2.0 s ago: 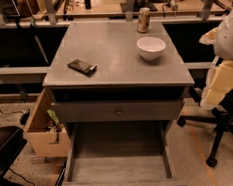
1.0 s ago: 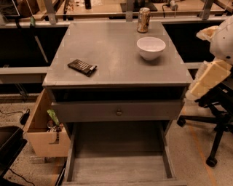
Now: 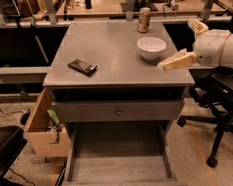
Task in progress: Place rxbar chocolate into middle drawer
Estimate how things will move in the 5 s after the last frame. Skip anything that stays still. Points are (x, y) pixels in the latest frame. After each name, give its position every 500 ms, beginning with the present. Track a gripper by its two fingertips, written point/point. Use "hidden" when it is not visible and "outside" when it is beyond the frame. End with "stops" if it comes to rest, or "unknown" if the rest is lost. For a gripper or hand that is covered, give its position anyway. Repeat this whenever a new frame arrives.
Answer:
robot gripper: (159, 67)/(190, 21) (151, 65)/(181, 22) (135, 67)/(156, 29) (113, 68)/(131, 37) (98, 71)/(116, 43) (87, 73)/(107, 47) (80, 76)/(101, 48) (77, 77)/(99, 48) (75, 77)/(98, 48) (73, 76)/(96, 49) (72, 78)/(93, 52)

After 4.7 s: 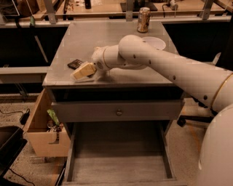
black chocolate rxbar: (82, 68) (82, 68) (82, 68) (80, 70) (80, 71) (82, 68) (84, 67) (86, 78) (99, 108) (116, 131) (127, 138)
robot gripper: (73, 76)/(96, 49) (71, 78)/(92, 53) (71, 78)/(88, 56) (71, 74)/(80, 62) (71, 72)/(77, 64) (74, 69)/(80, 61) (76, 69)/(82, 59) (77, 81)/(83, 69) (91, 112)/(96, 100) (108, 133)/(113, 122) (119, 139)/(123, 131)

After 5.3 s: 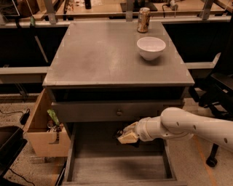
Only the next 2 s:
black chocolate rxbar: (127, 139) (126, 142) (130, 151) (129, 150) (129, 149)
robot gripper: (119, 139)/(123, 131) (118, 144)/(123, 135) (123, 154)/(126, 144) (123, 153)/(125, 143) (122, 152)/(125, 141)

